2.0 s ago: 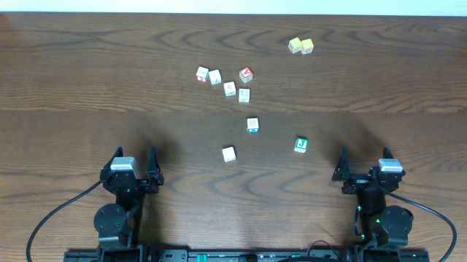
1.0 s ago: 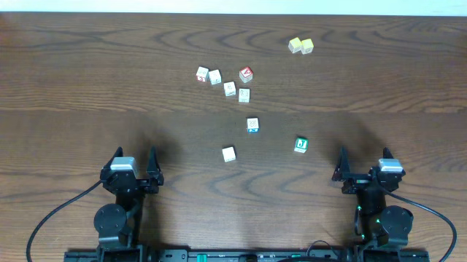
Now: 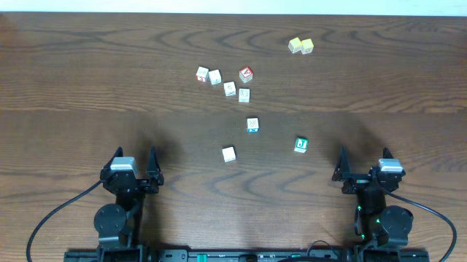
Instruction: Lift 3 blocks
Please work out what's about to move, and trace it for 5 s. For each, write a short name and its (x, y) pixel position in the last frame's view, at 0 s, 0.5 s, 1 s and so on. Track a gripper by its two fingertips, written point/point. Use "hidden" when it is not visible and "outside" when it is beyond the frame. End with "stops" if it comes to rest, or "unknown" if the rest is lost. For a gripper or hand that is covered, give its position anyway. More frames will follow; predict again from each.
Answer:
robot's left gripper: (123, 149)/(153, 148) (123, 149)/(153, 148) (123, 149)/(153, 148) (123, 149)/(153, 148) (123, 149)/(153, 148) (123, 149)/(153, 148) (123, 149)/(153, 148) (140, 144)/(166, 148) (144, 135)/(173, 145) (169, 122)/(192, 133) (158, 131)/(183, 125)
robot's right gripper: (343, 148)/(382, 149) (343, 148)/(382, 149) (343, 148)/(382, 149) (343, 148)/(382, 149) (343, 148)/(382, 149) (343, 148)/(382, 149) (343, 147)/(383, 149) (320, 157)/(342, 145) (333, 147)/(365, 133) (315, 135)/(343, 121) (313, 136)/(345, 140)

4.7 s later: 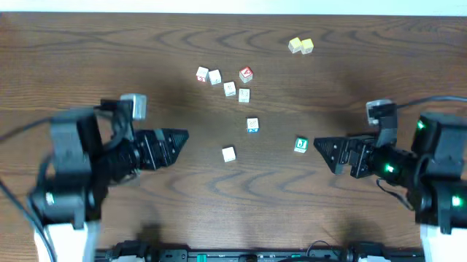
white block with blue side: (252, 125) (252, 125) (252, 125) (252, 125) (252, 125) hidden hidden hidden hidden (258, 143) (258, 143)
robot's left gripper: (164, 133)/(187, 133) (175, 141)/(200, 137) (198, 155)/(226, 154) (165, 154)/(191, 144) (147, 153)/(171, 139) stops
robot's right gripper: (316, 141)/(345, 138) (315, 135)/(339, 139) (301, 129)/(329, 133) (286, 127)/(309, 129) (249, 117)/(274, 115) (238, 123)/(258, 122) (249, 126)/(258, 126) (257, 145)/(265, 146) (252, 142)/(266, 143) (265, 119)/(297, 120) (293, 138)/(324, 143)

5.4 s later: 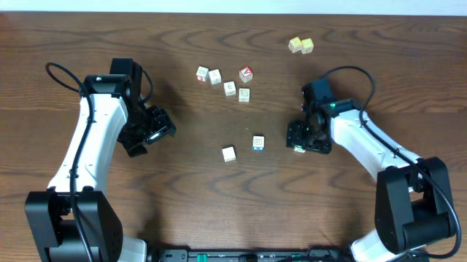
green J block: (300, 145) (301, 145) (295, 144) (285, 140) hidden hidden (271, 143) stops
robot's left gripper: (147, 150)/(171, 135) (147, 150)/(171, 135) (147, 150)/(171, 135) (147, 150)/(171, 135) (147, 150)/(171, 135) (147, 150)/(171, 135) (147, 150)/(171, 135) (168, 148)/(192, 137) (210, 148)/(236, 145) (217, 155)/(240, 149) (223, 156)/(235, 153)
robot's right gripper: (288, 143)/(309, 147) (296, 141)/(310, 145) (297, 142)/(305, 144) (273, 142)/(280, 142) (268, 142)/(275, 142) (266, 141)/(277, 142) (265, 135)/(283, 135) (248, 131)/(271, 130) (312, 119)/(346, 132) stops

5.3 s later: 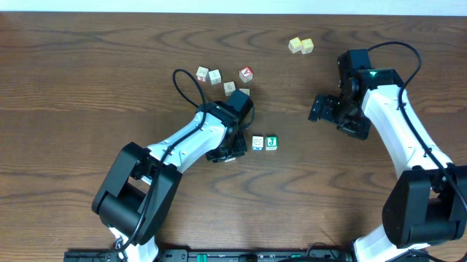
plain white block: (229, 154) (228, 148) hidden hidden hidden hidden (238, 143) (239, 143) stops
robot's left gripper: (223, 157)/(235, 154) (224, 149)/(233, 147) (236, 142)/(245, 142) (242, 143)/(251, 144) (239, 141)/(254, 143) (232, 139)/(248, 139) (233, 141)/(245, 141) (233, 142)/(245, 141) (236, 144)/(248, 143) stops
robot's right gripper: (315, 120)/(348, 133) (315, 120)/(348, 133) (315, 120)/(348, 133) (306, 122)/(340, 134) stops

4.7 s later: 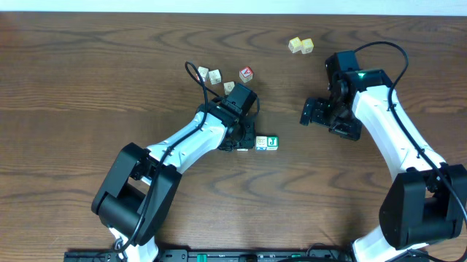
robot's left gripper: (238, 142)/(250, 141) (237, 143)/(248, 142) (238, 143)/(248, 142) (242, 141)/(251, 141) (242, 144)/(256, 143) (238, 133)/(253, 131) (201, 135)/(202, 135) (218, 136)/(219, 136) (220, 142)/(221, 142) (232, 144)/(233, 144) (238, 144)/(239, 144)
robot's right gripper: (306, 123)/(340, 135) (306, 123)/(340, 135) (306, 123)/(340, 135) (306, 124)/(340, 135) (306, 124)/(340, 136) (306, 124)/(340, 135) (302, 140)/(303, 140) (282, 143)/(282, 143) stops

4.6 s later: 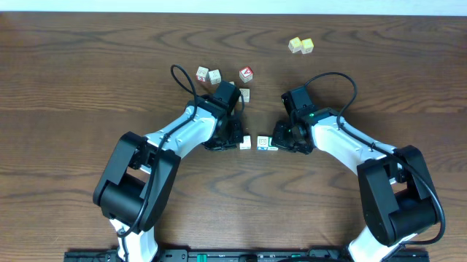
white block with blue side: (263, 143) (261, 143) (260, 143) (259, 143) (259, 143) (258, 143) (256, 144) (255, 145) (256, 147) (257, 150) (256, 151)
green J block: (273, 143) (272, 143) (271, 143) (270, 143) (270, 143) (269, 143) (267, 144) (267, 146) (267, 148) stops

